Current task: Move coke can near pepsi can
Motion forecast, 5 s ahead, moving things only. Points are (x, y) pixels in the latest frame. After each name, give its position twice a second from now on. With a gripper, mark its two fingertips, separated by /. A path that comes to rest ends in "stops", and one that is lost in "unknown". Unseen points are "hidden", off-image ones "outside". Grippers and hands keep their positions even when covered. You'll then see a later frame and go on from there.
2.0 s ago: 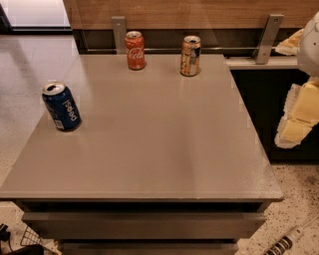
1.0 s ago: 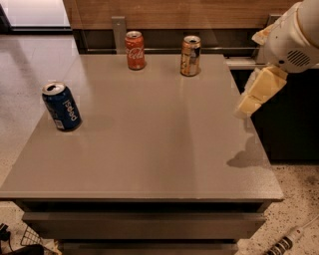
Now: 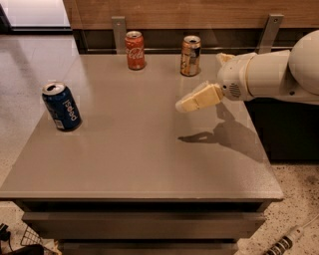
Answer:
robot gripper: (178, 107)/(218, 56) (167, 88)/(216, 41) (162, 78)/(215, 33) (158, 74)/(212, 31) (150, 70)/(200, 35) (141, 67)/(189, 38) (134, 66)/(178, 41) (130, 63)/(171, 39) (125, 59)/(164, 36) (121, 59)/(159, 37) (121, 55)/(147, 40)

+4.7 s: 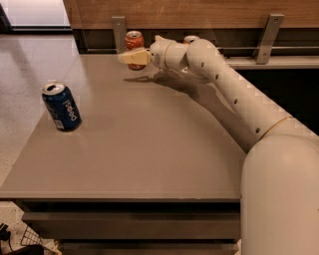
red coke can: (135, 50) (133, 51) (131, 52) (130, 52) (130, 52) (131, 51) (131, 52) (127, 63) (121, 79) (112, 101) (100, 112)
robot gripper: (120, 58)/(157, 37) (121, 53)/(142, 41) (122, 51)/(136, 42) (120, 51)/(135, 42) (120, 51)/(135, 42) (121, 50)/(136, 40) (120, 51)/(137, 40) (115, 63)/(134, 51) (108, 80)/(129, 65) (96, 103)/(119, 86) (84, 115)/(108, 96)

